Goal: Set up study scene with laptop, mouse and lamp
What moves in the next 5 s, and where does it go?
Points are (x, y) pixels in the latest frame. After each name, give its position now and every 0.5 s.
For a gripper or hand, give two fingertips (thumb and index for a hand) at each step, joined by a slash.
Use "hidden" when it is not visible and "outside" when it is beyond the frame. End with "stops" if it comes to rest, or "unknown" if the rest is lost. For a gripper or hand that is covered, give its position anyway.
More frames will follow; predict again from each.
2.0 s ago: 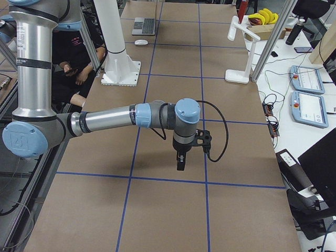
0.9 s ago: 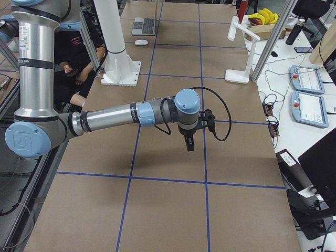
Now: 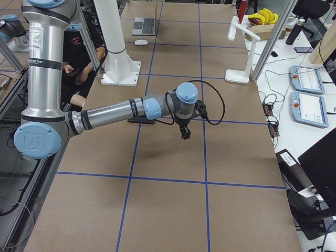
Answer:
hand on the right: (77, 78)/(76, 83) (77, 78)/(76, 83) (77, 78)/(76, 83) (77, 78)/(76, 83) (76, 77)/(76, 83) (76, 76)/(75, 81) (75, 74)/(73, 79) (74, 69)/(71, 74) (71, 62)/(69, 67) (68, 54)/(66, 59) (69, 58)/(66, 63)
robot's left gripper: outside outside outside (165, 2)/(156, 1) (164, 6)/(155, 4) (162, 9)/(154, 6) (161, 10)/(153, 7) (160, 11)/(153, 7) (158, 10)/(153, 8) (157, 10)/(156, 10) (157, 9)/(157, 9)
robot's right gripper: (177, 122)/(183, 137) (177, 123)/(183, 137) (177, 124)/(183, 139) (178, 126)/(185, 141) (178, 127)/(185, 141) (179, 127)/(185, 141) stops

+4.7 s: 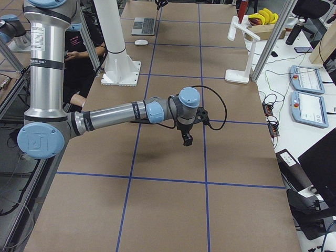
grey laptop: (146, 25) (146, 24) (153, 23) (160, 23) (170, 30) (179, 36) (185, 42) (190, 47) (194, 50) (196, 53) (196, 53)
hand on the right: (67, 54)/(65, 59) (71, 62)/(67, 67) (73, 64)/(69, 69) stops
robot's left gripper: (157, 10)/(156, 10) (158, 8)/(157, 8) (161, 5)/(161, 5) (170, 3)/(170, 2) (186, 3)/(185, 3) (192, 10)/(191, 10) (195, 17)/(195, 17) (201, 23)/(200, 23) (208, 28)/(207, 28) (208, 32)/(208, 32) (208, 35)/(207, 35)
robot's right gripper: (179, 130)/(185, 144) (179, 130)/(185, 144) (180, 128)/(186, 143) (184, 121)/(192, 135) (183, 113)/(192, 126) (179, 112)/(186, 126) (175, 116)/(180, 130) (172, 119)/(177, 134) stops

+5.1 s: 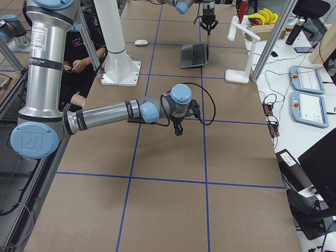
robot's left gripper: (208, 35)/(207, 35) (209, 37)/(208, 37) (211, 37)/(207, 38) (215, 32)/(203, 35) (208, 27)/(197, 31) (196, 19)/(190, 22) (192, 16)/(187, 19) stops
robot's right gripper: (172, 118)/(177, 133) (173, 118)/(177, 133) (173, 118)/(177, 133) (174, 114)/(179, 129) (167, 105)/(169, 119) (159, 104)/(159, 118) (149, 107)/(148, 120) (143, 111)/(143, 123) (142, 113)/(141, 123) (141, 115)/(141, 125) (142, 116)/(142, 124)

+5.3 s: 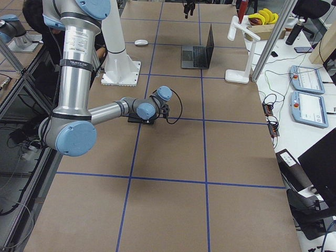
black mouse pad: (142, 117) (143, 117) (144, 117) (155, 110) (167, 102) (179, 92) (190, 74) (199, 60) (199, 58) (195, 72) (191, 86)
robot's left gripper: (190, 16)/(185, 19) (190, 16)/(185, 19) (190, 16)/(185, 19) (190, 16)/(185, 19) (191, 14)/(186, 17) (186, 10)/(185, 15) (181, 12)/(181, 17) (172, 21)/(173, 25) (169, 23)/(170, 28) (169, 24)/(169, 28) (166, 26)/(166, 31)
robot's right gripper: (142, 118)/(142, 123) (142, 119)/(142, 121) (144, 120)/(144, 120) (147, 118)/(147, 118) (160, 106)/(160, 106) (179, 86)/(179, 86) (192, 66)/(192, 66) (200, 50)/(200, 50) (200, 47)/(200, 48) (195, 47)/(196, 48) (192, 46)/(195, 53)

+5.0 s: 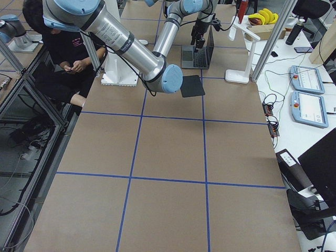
robot's left gripper: (166, 26)/(167, 31) (157, 31)/(158, 36) (148, 33)/(148, 38) (141, 36)/(140, 42) (139, 39)/(138, 45) (139, 39)/(138, 45) stops
robot's right gripper: (192, 46)/(195, 52) (190, 48)/(195, 57) (186, 54)/(192, 63) (184, 59)/(191, 67) stops

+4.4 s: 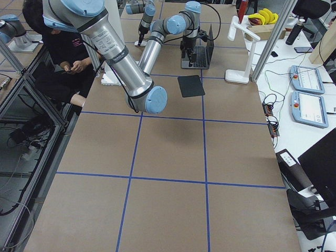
white computer mouse: (141, 44) (142, 43) (144, 42) hidden hidden (171, 46) (176, 51) (183, 59) (190, 68) (193, 72) (195, 76)
robot's left gripper: (139, 42)/(138, 46) (139, 42)/(138, 46) (141, 41)/(140, 45) (149, 38)/(148, 42) (157, 41)/(156, 44) (167, 45)/(167, 48) (175, 52)/(175, 56) (184, 60)/(184, 64) (189, 66)/(190, 71) (193, 71)/(194, 76) (193, 71)/(194, 76)
robot's right gripper: (183, 59)/(190, 67) (183, 59)/(190, 67) (183, 60)/(190, 68) (183, 61)/(190, 68) (184, 63)/(190, 71) (184, 64)/(191, 72) (185, 64)/(191, 73) (186, 65)/(192, 74) (188, 67)/(194, 75) (191, 71)/(197, 81) (193, 70)/(199, 81)

